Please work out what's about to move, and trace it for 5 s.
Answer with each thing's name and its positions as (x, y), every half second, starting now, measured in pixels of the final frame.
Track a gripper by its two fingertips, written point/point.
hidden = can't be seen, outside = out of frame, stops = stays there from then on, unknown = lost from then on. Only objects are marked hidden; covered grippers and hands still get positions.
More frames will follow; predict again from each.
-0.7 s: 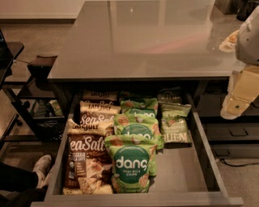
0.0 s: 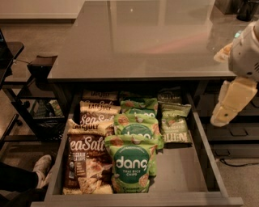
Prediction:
robot gripper: (216, 124)/(215, 59) (204, 131)/(208, 71) (191, 139)/(200, 83) (181, 143)/(194, 93) (175, 143)/(191, 97) (169, 143)/(188, 101) (164, 139)/(189, 103) (164, 137)/(189, 103) (163, 137)/(187, 103) (163, 137)/(183, 104) (163, 133)/(178, 107)

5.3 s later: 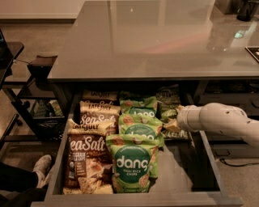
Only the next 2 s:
green Kettle jalapeno chip bag: (174, 122) (175, 120) (175, 116) (180, 111) (191, 105)
robot gripper: (164, 126)/(176, 109) (165, 123)/(175, 109) (166, 118)/(175, 105) (173, 110)/(181, 96) (184, 103)/(192, 87)

